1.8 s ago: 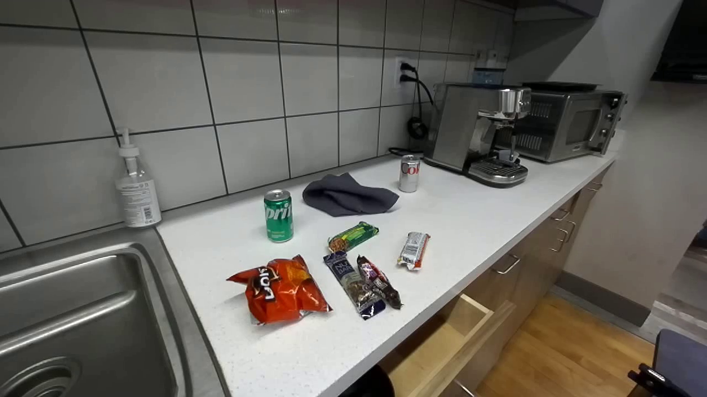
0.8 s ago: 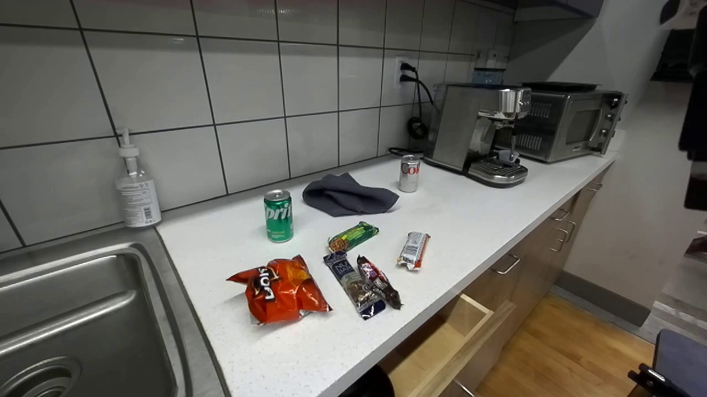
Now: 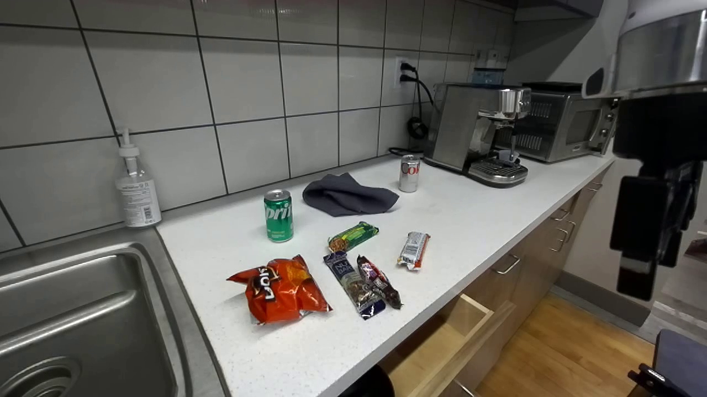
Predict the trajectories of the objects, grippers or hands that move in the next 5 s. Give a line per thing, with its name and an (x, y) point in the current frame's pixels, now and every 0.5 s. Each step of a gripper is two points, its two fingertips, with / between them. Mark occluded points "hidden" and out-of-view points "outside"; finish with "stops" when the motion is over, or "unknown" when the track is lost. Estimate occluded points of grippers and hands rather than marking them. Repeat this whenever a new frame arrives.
gripper: (654, 262)/(635, 293) (601, 290)/(584, 331) (554, 318)/(533, 362) (518, 330)/(494, 373) (487, 332)/(458, 371) (461, 337)/(429, 372) (446, 342)/(414, 376) (438, 344)/(405, 377) (437, 349)/(405, 383) (441, 353)/(407, 385) (457, 367)/outside

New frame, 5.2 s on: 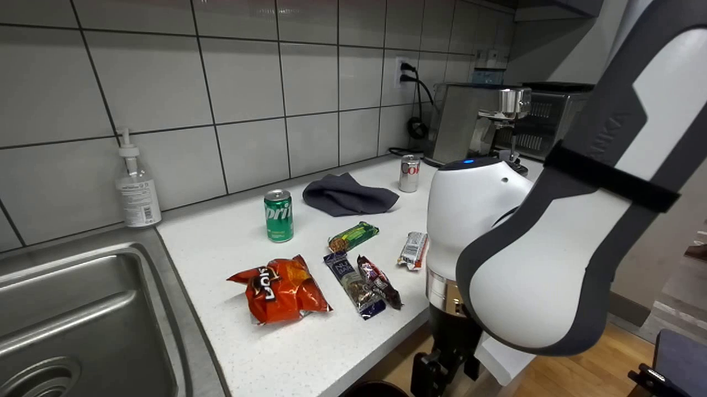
light wooden drawer: (449, 353) (460, 358) (470, 362) stops
gripper: (468, 376)/outside (494, 392)/outside outside outside outside (532, 360)/(491, 395) (506, 321)/(459, 345) (470, 288)/(421, 306) (449, 275)/(401, 291) (445, 273)/(397, 289) (429, 266)/(385, 279)

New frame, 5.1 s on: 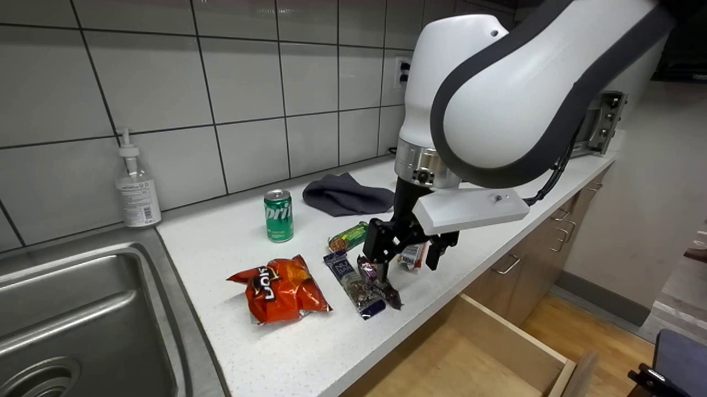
dark maroon candy bar: (379, 282) (379, 282) (379, 282) (379, 282) (383, 282) (384, 282) (386, 281) (395, 280) (405, 279) (421, 285) (448, 307)
gripper: (428, 266)/(383, 279) (414, 262)/(371, 276) (401, 261)/(359, 275) (400, 262)/(360, 275) (408, 263)/(369, 276) (401, 265)/(370, 275) (386, 268)/(372, 272) (387, 266)/(374, 270) (394, 260)/(381, 264) (423, 267)/(408, 270) (451, 288)/(435, 290)

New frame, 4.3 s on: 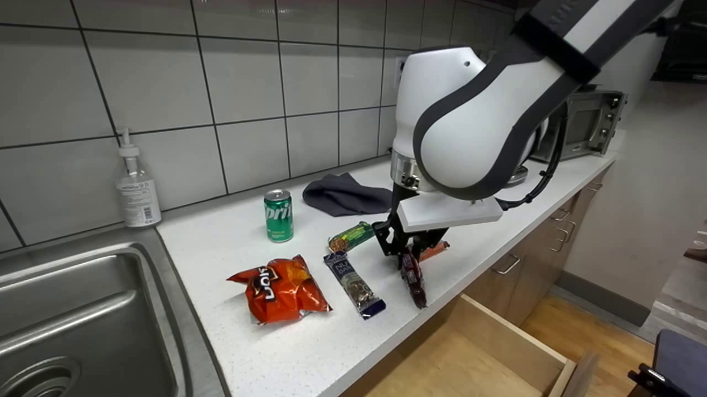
dark maroon candy bar: (412, 278) (439, 300) (461, 320) (466, 334) (445, 341) (423, 347) stops
gripper: (412, 263)/(398, 267) (443, 280)/(427, 282) (465, 301)/(447, 302) (479, 318)/(461, 317) (488, 331)/(468, 330) (496, 320)/(447, 316) (484, 299)/(428, 293) (471, 282)/(417, 276) (458, 256)/(408, 245) (443, 253)/(397, 240) (437, 256)/(396, 242)

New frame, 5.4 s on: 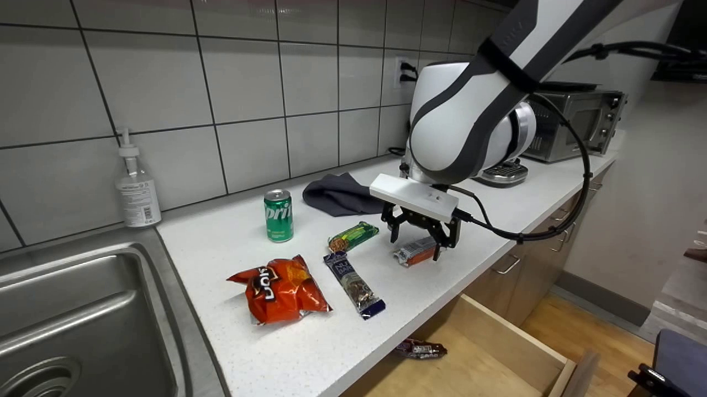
silver and orange snack bar: (421, 250) (419, 251) (418, 251) (415, 251) (415, 252) (429, 264) (450, 288) (470, 315) (483, 341) (474, 363) (467, 382)
gripper: (435, 257)/(396, 242) (435, 258)/(398, 242) (428, 259)/(406, 249) (426, 259)/(409, 251) (422, 258)/(404, 250) (439, 273)/(419, 265) (465, 296)/(442, 289) (488, 325)/(461, 318) (501, 348)/(472, 341) (504, 355)/(467, 345) (514, 350)/(453, 335)

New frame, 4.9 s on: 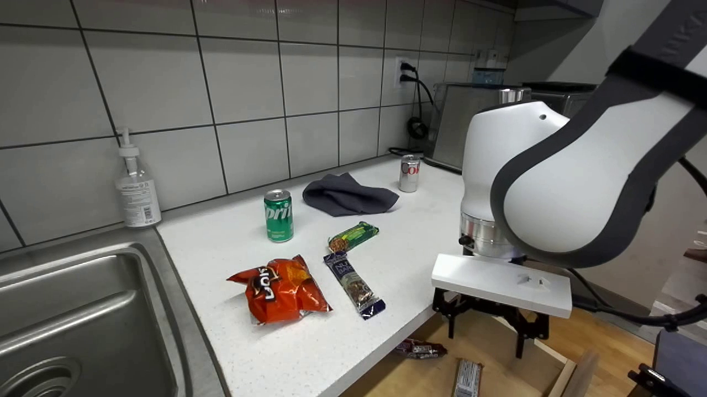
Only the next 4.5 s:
gripper: (515, 351)/(454, 336) (505, 335)/(445, 321) (488, 310)/(429, 304) (461, 283)/(407, 287) (422, 275)/(372, 284) (392, 278)/(343, 287) (377, 273)/(330, 282) (377, 268)/(331, 276) (371, 273)/(340, 278) (362, 273)/(347, 276)

